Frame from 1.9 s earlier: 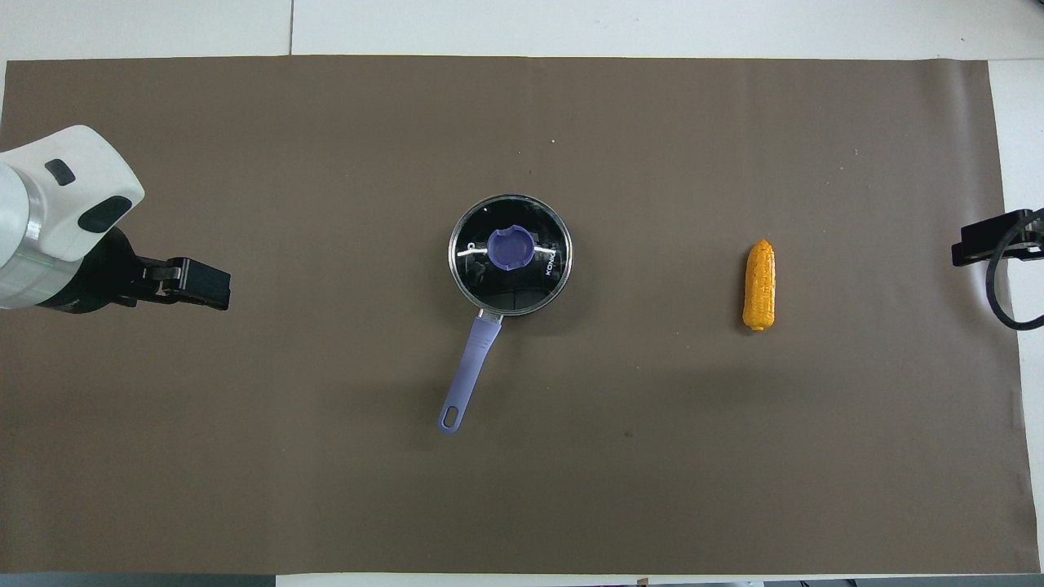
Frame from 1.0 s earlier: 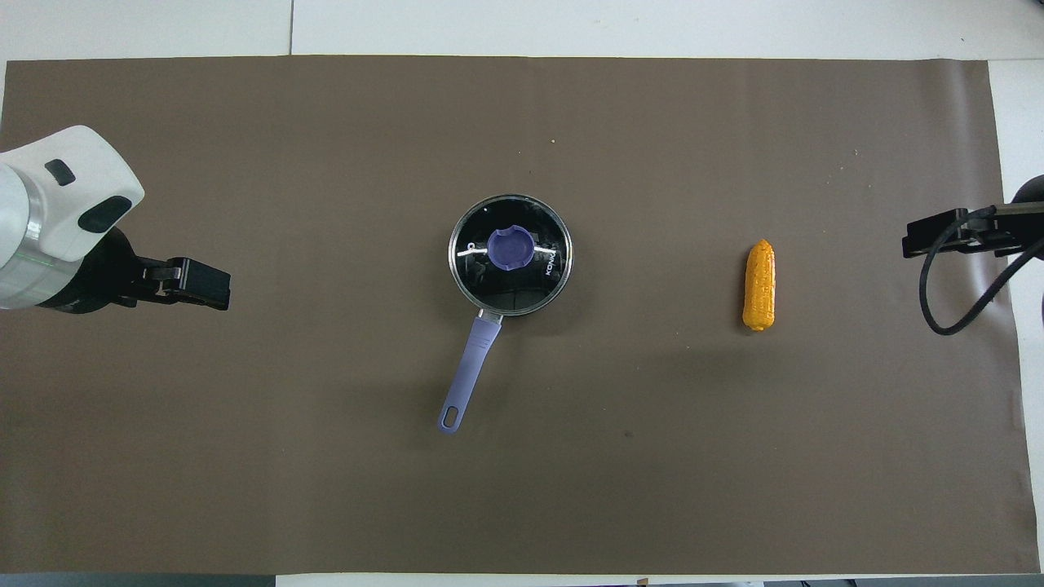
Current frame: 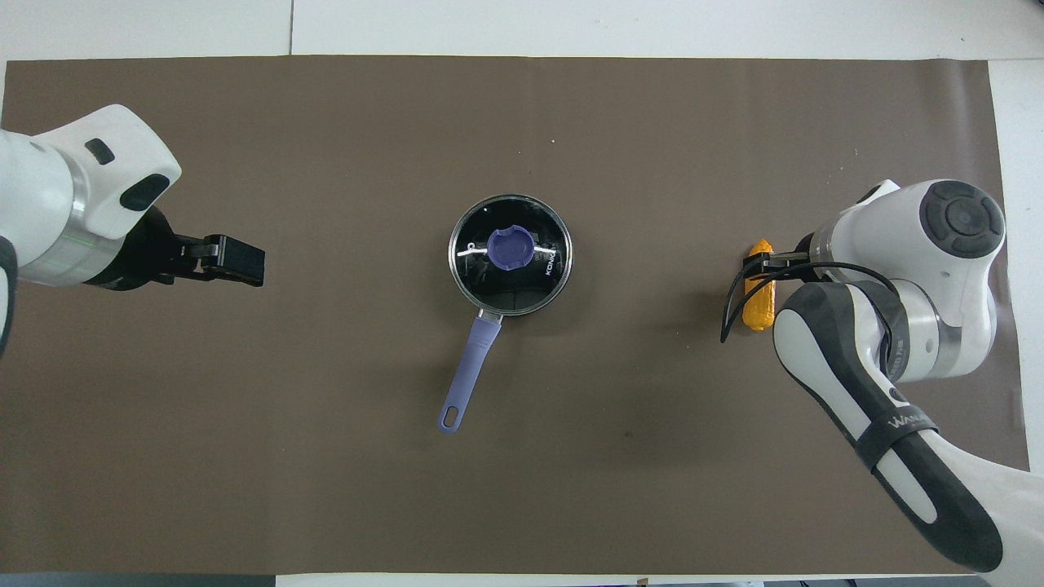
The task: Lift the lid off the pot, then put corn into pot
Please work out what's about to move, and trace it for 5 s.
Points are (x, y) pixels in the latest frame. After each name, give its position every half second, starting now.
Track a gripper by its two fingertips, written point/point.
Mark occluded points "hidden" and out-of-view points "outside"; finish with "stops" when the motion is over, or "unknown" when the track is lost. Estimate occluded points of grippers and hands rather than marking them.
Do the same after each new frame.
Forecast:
yellow corn cob: (759, 285) (759, 285) (757, 285) (746, 266) (750, 251) stops
robot's left gripper: (275, 268)/(193, 267) (472, 239)/(398, 254) (529, 242)/(463, 269) (534, 227)/(477, 259) (529, 222)/(475, 257) (524, 223)/(474, 259) (526, 219)/(480, 255) (524, 223)/(482, 255) (522, 223)/(481, 254) (525, 230)/(490, 256) (525, 232)/(489, 258)
robot's right gripper: (806, 276)/(752, 276) (793, 288)/(744, 289) (770, 296)/(744, 297) (761, 279)/(737, 281) (765, 265)/(741, 267) stops

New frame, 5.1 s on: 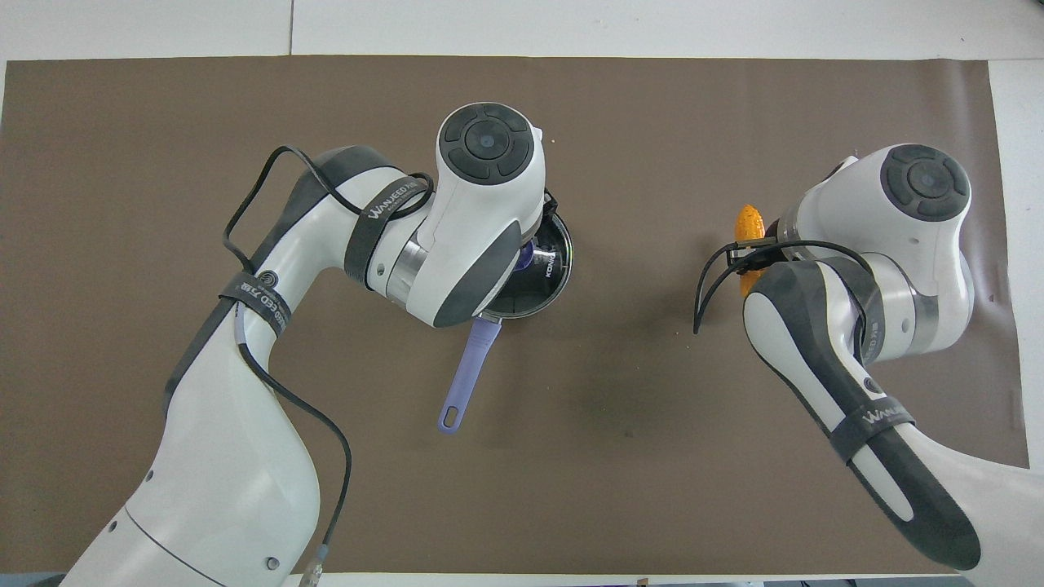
glass lid with purple knob: (509, 256) (492, 257) (420, 240) (323, 221) (262, 213) (227, 233) (221, 259) (198, 274) (204, 283) stops
yellow corn cob: (750, 253) (738, 241) (670, 222) (573, 229) (507, 253) (501, 263) (509, 264) (517, 266) stops
robot's left gripper: (523, 232)/(488, 258) (516, 236)/(478, 263) (418, 207)/(374, 232) (330, 195)/(281, 211) (274, 195)/(228, 205) (231, 222)/(185, 228) (230, 247)/(187, 252) (202, 256)/(161, 270) (207, 263)/(169, 281) (210, 267)/(172, 287) (210, 265)/(165, 290)
robot's right gripper: (765, 265)/(740, 267) (760, 258)/(736, 259) (694, 235)/(667, 234) (549, 261)/(523, 257) (521, 264)/(496, 260) (638, 221)/(570, 213) (907, 225)/(817, 221) (995, 260)/(904, 259) outside/(961, 268) outside/(980, 273) outside/(977, 273)

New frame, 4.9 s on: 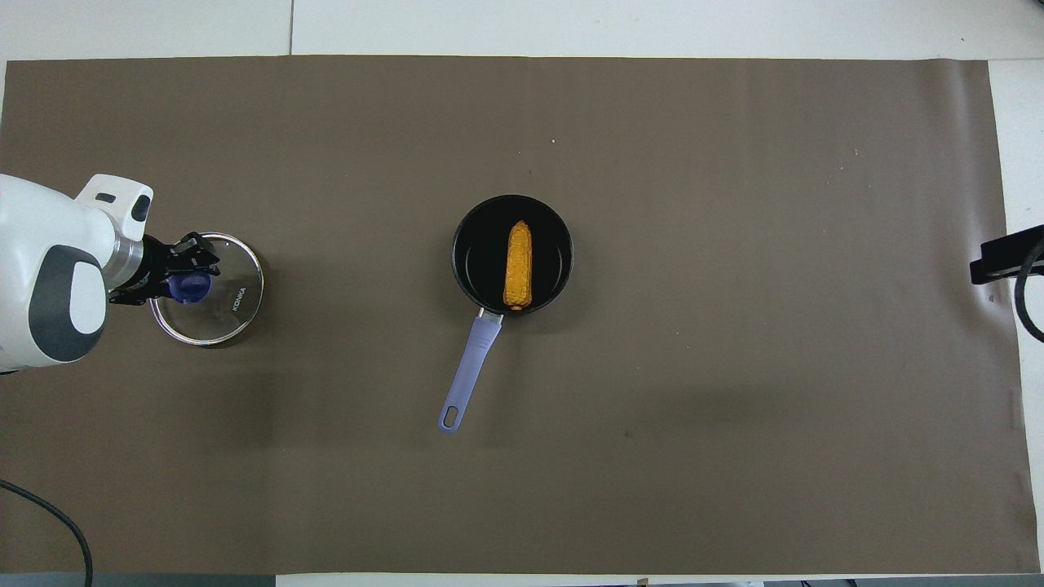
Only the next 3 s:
robot's left gripper: (208, 268)/(171, 289) (200, 240)/(140, 262) (230, 213)/(152, 224) (221, 287)/(132, 282) (238, 279)/(155, 277) (210, 275)/(126, 276) (204, 274)/(120, 276)

